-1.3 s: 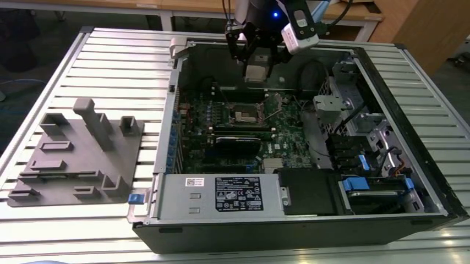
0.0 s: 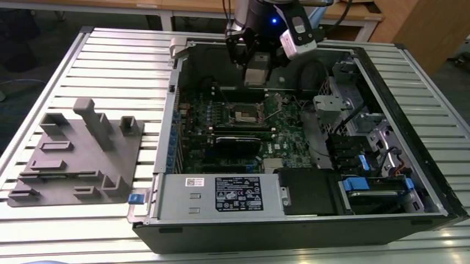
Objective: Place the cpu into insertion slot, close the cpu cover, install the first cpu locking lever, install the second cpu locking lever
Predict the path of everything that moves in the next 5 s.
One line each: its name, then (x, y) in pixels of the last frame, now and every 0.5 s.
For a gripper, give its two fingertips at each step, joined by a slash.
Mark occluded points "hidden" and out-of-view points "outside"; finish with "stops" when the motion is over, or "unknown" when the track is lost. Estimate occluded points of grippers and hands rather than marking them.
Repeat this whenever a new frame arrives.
silver square CPU chip: (255, 77) (255, 79) (255, 81) (255, 82) (254, 82) (254, 83) (254, 85) (253, 87) (253, 88) (253, 90) (252, 92)
gripper: (265, 84)/(245, 83) (264, 87)/(245, 86) (264, 87)/(245, 86) (264, 87)/(245, 86) (264, 88)/(245, 87) (264, 89)/(244, 88) (264, 90)/(244, 89) (264, 91)/(244, 90) (263, 93)/(244, 93) (263, 96)/(244, 95) (262, 99)/(243, 98)

